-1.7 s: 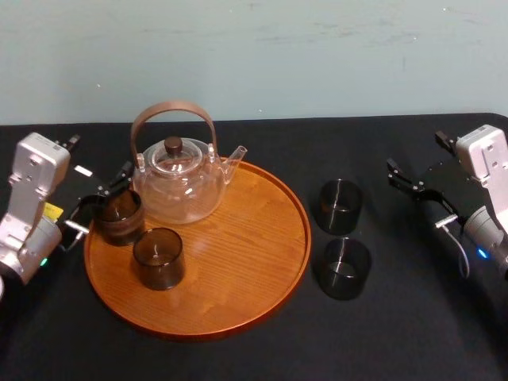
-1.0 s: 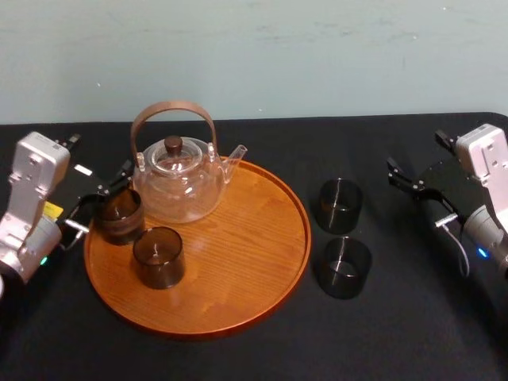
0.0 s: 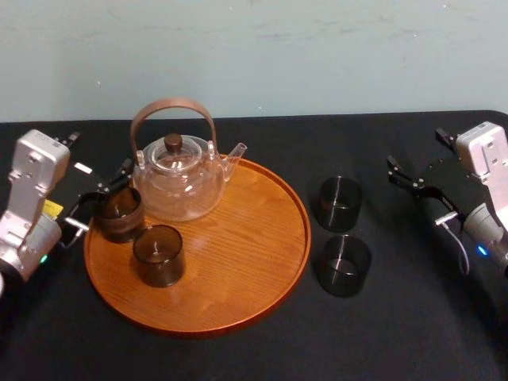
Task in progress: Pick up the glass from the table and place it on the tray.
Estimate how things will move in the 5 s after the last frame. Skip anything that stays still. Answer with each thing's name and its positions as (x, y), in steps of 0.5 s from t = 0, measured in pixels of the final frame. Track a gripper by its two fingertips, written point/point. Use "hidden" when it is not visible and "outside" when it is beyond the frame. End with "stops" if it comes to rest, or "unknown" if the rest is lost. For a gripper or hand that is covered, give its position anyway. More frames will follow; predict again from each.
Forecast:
dark tinted glass: (344, 267) (344, 267) (344, 267) (344, 267) (344, 267) (344, 267) (344, 267) (344, 267) (345, 266) (340, 259) (317, 249)
robot's right gripper: (391, 154)/(437, 130) (392, 160)/(437, 135) (394, 201)/(440, 169) (371, 260)/(411, 224) (354, 273)/(391, 238) (341, 273)/(376, 240) (329, 275)/(361, 241) (322, 272)/(353, 240) (321, 270)/(350, 241) (321, 266)/(350, 237) (290, 254)/(319, 221)

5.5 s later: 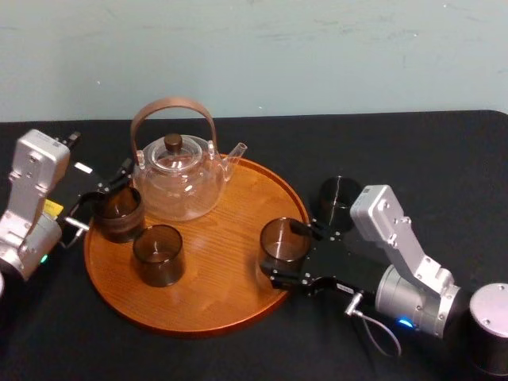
dark tinted glass: (283, 248) (262, 251) (252, 254) (250, 258) (249, 262) stops
robot's right gripper: (260, 259)/(288, 224) (236, 261)/(264, 225) (228, 265)/(255, 230) (228, 267)/(255, 232) (227, 268)/(257, 230) (231, 255)/(262, 216) (245, 231)/(277, 189) (283, 244)/(315, 201) (333, 255)/(366, 217) (363, 240)/(399, 210) (359, 218)/(395, 194)

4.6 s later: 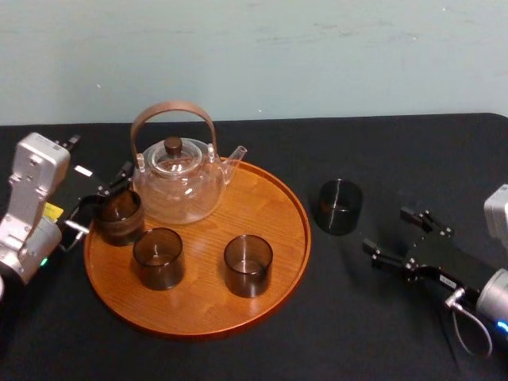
dark tinted glass: (340, 206) (340, 206) (338, 204) (337, 203) (338, 203) (338, 202) (338, 202) (339, 202) (337, 200) (333, 189) (319, 187)
robot's right gripper: (365, 234)/(401, 206) (353, 216)/(389, 193) (331, 213)/(365, 188) (325, 205)/(359, 181) (321, 202)/(355, 179) (320, 201)/(354, 179) (321, 200)/(354, 179) (322, 199)/(353, 179) (320, 199)/(351, 178) (317, 189)/(348, 165) (301, 187)/(332, 160)

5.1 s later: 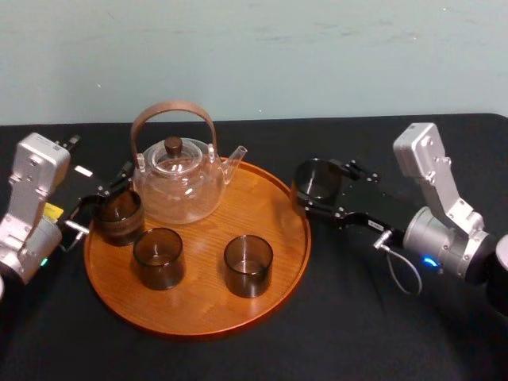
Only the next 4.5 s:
dark tinted glass: (316, 187) (294, 189) (282, 196) (277, 199) (275, 205) stops
robot's right gripper: (297, 187)/(328, 159) (275, 188)/(304, 160) (263, 196)/(292, 168) (260, 199)/(288, 170) (259, 200)/(290, 169) (266, 183)/(299, 151) (319, 166)/(356, 136) (367, 188)/(404, 163) stops

